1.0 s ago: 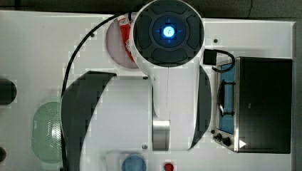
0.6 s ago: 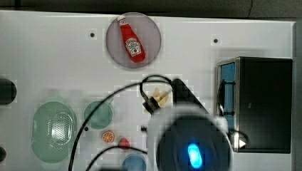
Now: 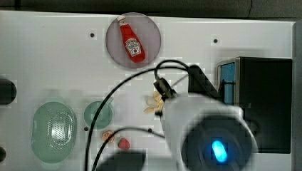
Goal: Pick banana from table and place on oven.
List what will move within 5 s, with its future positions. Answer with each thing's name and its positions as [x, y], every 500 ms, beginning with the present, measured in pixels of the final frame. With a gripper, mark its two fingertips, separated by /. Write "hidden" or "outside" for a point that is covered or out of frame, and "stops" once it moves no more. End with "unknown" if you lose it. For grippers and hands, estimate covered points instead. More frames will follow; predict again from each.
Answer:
peeled toy banana: [156, 101] [156, 101] hidden hidden hidden hidden hidden [216, 73] hidden hidden hidden
gripper: [184, 118]/[165, 91] [171, 113]/[157, 94] [163, 106]/[150, 90] [156, 109]/[143, 95] [153, 109]/[147, 101] [155, 105]/[151, 100] [156, 104]/[150, 97] [185, 93]/[177, 82] [259, 96]/[252, 87] [277, 117]/[268, 110] [287, 116]/[266, 101]

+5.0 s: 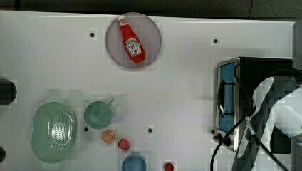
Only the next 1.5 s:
gripper: [285, 117]/[266, 102] [294, 109]/[269, 92] [256, 119]/[228, 95] [158, 96]/[133, 70]

